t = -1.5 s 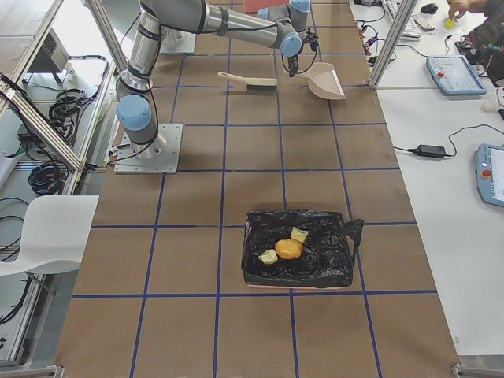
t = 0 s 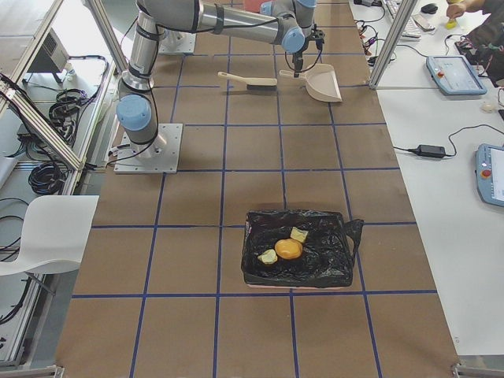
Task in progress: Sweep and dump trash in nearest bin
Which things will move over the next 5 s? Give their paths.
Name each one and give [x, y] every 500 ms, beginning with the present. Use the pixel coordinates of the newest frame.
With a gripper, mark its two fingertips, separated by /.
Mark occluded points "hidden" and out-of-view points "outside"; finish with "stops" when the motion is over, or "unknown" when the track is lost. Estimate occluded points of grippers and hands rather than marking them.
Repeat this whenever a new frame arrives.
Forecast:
beige hand brush with black bristles: [252, 82] [251, 88] [250, 94] [250, 98] stops
robot's right gripper: [294, 63]/[296, 77] [289, 59]/[292, 73] [276, 50]/[280, 66] [272, 46]/[276, 62] [272, 47]/[276, 63] [272, 47]/[276, 62] [272, 47]/[276, 62] [272, 47]/[275, 63] [274, 51]/[278, 67] [280, 64]/[284, 81] [287, 85]/[292, 103]

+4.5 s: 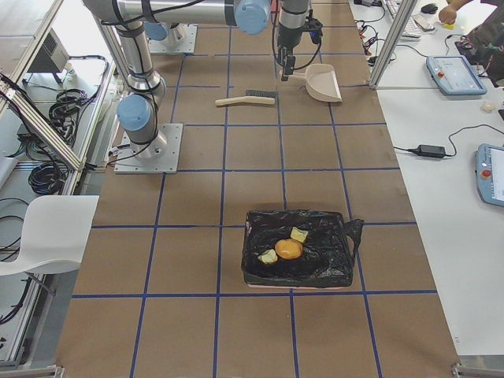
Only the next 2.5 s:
robot's right gripper: [280, 64]/[284, 81] [287, 85]/[292, 103] [294, 111]/[299, 131] [297, 147]/[303, 169] [297, 160]/[302, 183] [297, 147]/[303, 169]

